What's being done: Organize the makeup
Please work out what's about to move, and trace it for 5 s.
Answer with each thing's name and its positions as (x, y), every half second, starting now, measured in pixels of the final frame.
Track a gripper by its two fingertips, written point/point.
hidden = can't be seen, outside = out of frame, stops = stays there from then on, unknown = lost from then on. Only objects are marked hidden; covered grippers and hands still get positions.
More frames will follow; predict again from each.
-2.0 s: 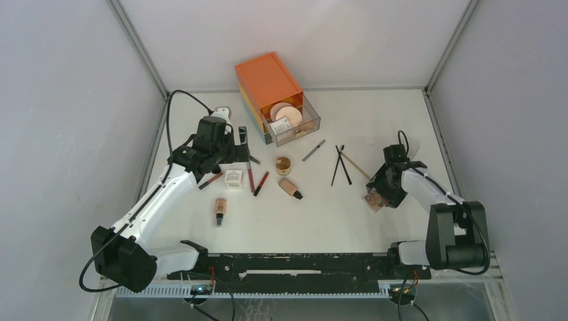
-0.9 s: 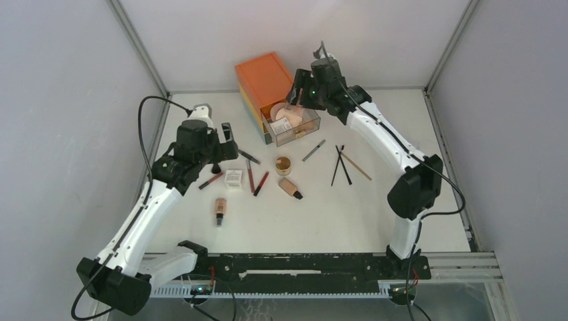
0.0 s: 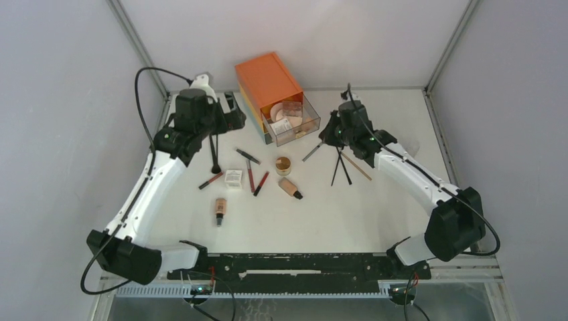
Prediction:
clear drawer of orange tier: (290, 119) (287, 116) (282, 109) (279, 105) stops
clear drawer of yellow tier: hidden hidden (281, 118) (281, 118) (281, 118) (281, 118) (281, 118) (282, 118) (283, 122) (285, 126) (288, 130)
robot's left gripper: (219, 121)/(244, 115) (230, 90)/(252, 82) (240, 99)/(262, 92) (239, 95)/(260, 88) (240, 98)/(262, 91) stops
robot's right gripper: (320, 136)/(320, 136) (302, 137)/(302, 137) (289, 115)/(289, 115) (287, 113)/(287, 113) (286, 122)/(299, 124) (279, 128)/(294, 123) (278, 126)/(290, 122) (279, 124)/(287, 120) (282, 129)/(290, 126) (291, 146)/(299, 142) (289, 152)/(303, 146)

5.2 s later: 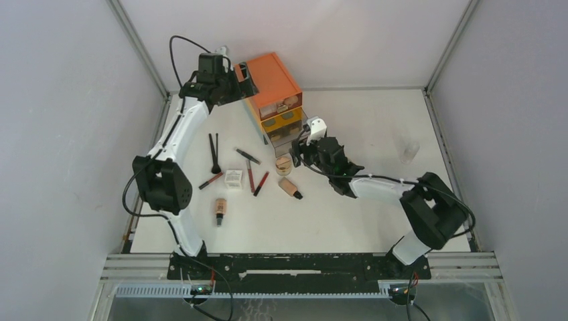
beige foundation bottle with black cap: (290, 188) (290, 188) (290, 188) (290, 188) (290, 188) (287, 188) (286, 192) (291, 200) (291, 200) (291, 200) (294, 184)
robot's left gripper: (236, 97)/(257, 91) (209, 110)/(234, 102) (204, 155)/(228, 147) stops
robot's right gripper: (290, 150)/(306, 142) (311, 156)/(326, 154) (354, 160)/(365, 163) (352, 164)/(363, 166) (310, 179)/(325, 176) (286, 197)/(300, 190) (291, 191)/(292, 191) (300, 164)/(302, 162) (284, 202)/(296, 190) (286, 201)/(293, 193) (287, 199)/(292, 193)

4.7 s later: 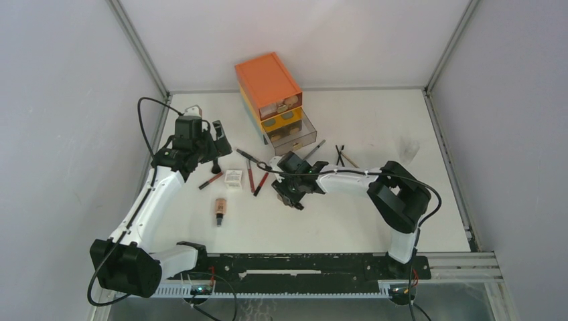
beige foundation bottle with black cap: (290, 200) (297, 168) (297, 124) (300, 126) (302, 128) stops
small white box: (233, 178) (233, 178) (233, 178) (233, 178) (233, 178) (233, 178) (233, 180) hidden hidden hidden (279, 132)
robot's left gripper: (205, 155)/(228, 146) (205, 155)/(229, 147) (205, 155)/(229, 146) (205, 155)/(229, 146) (205, 155)/(229, 147) (209, 159)/(233, 152) (222, 175)/(245, 172) (229, 178)/(243, 176) (262, 121)/(279, 121) (273, 125)/(289, 127) (270, 121)/(291, 123)
robot's right gripper: (286, 203)/(290, 197) (289, 166)/(294, 161) (289, 119)/(296, 117) (294, 121)/(301, 120) (297, 122)/(304, 121) (295, 115)/(309, 112) (312, 132)/(329, 128) (317, 138)/(334, 135) (326, 136)/(343, 133) (335, 139)/(353, 137) (334, 140)/(352, 139)

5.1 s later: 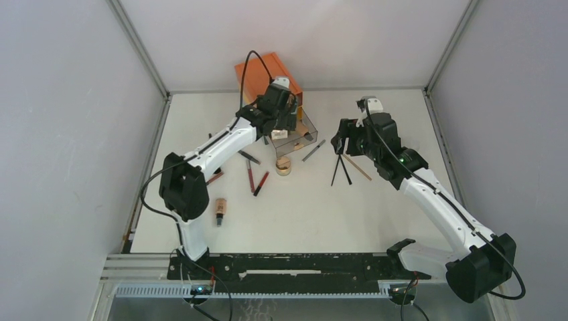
round gold-lidded jar: (283, 165) (283, 165) (283, 165) (283, 165) (283, 165) (283, 165) (283, 165) (285, 165) (294, 158) (294, 132) (287, 130)
robot's left gripper: (271, 120)/(292, 122) (230, 117)/(254, 114) (204, 158)/(227, 151) (210, 178)/(231, 172) stops
robot's right gripper: (333, 140)/(350, 139) (297, 129)/(297, 129) (280, 133)/(280, 133) (279, 125)/(279, 125) (283, 137)/(294, 135) (282, 175)/(299, 170) (276, 169)/(293, 165) (277, 166)/(289, 162) (287, 160)/(300, 155) (284, 126)/(298, 123) (280, 131)/(293, 128)

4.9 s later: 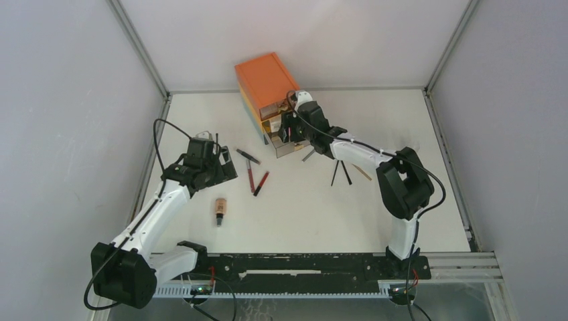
beige BB cream tube: (220, 211) (220, 211) (220, 211) (220, 211) (230, 198) (255, 134) (270, 129) stops
robot's left gripper: (212, 181)/(234, 173) (212, 181)/(235, 174) (212, 184)/(235, 176) (214, 203)/(230, 197) (222, 204)/(231, 201) (257, 124)/(266, 121) (269, 124)/(277, 120) (270, 124)/(283, 117) (267, 117)/(281, 111) (197, 155)/(214, 146) (195, 184)/(213, 174)
robot's right gripper: (280, 133)/(293, 130) (280, 127)/(293, 124) (281, 122)/(299, 118) (289, 124)/(308, 119) (296, 126)/(315, 122) (315, 126)/(336, 123) (322, 131)/(343, 129) (323, 132)/(343, 130) (317, 141)/(329, 140) (301, 162)/(303, 161) (294, 146)/(296, 146)

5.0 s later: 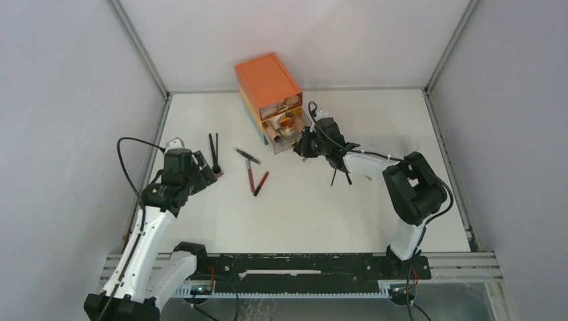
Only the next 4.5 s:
clear drawer of yellow tier: (288, 129) (283, 122) (283, 122) (283, 122) (283, 122) (283, 122) (283, 122) (283, 122) (281, 118) (281, 118)
beige foundation bottle with black cap: (300, 127) (294, 119) (294, 119) (294, 119) (294, 119) (294, 119) (294, 119) (294, 119) hidden (291, 115)
round gold-lidded jar: (287, 125) (280, 118) stops
beige BB cream tube: (272, 133) (269, 125) stops
robot's right gripper: (296, 148)/(297, 148) (286, 130)/(288, 130) (299, 130)/(301, 130) (311, 124)/(319, 125) (295, 120)/(307, 128) (290, 113)/(301, 124) (290, 118)/(302, 128) (289, 126)/(292, 128) (283, 119)/(283, 119) (289, 130)/(291, 131)

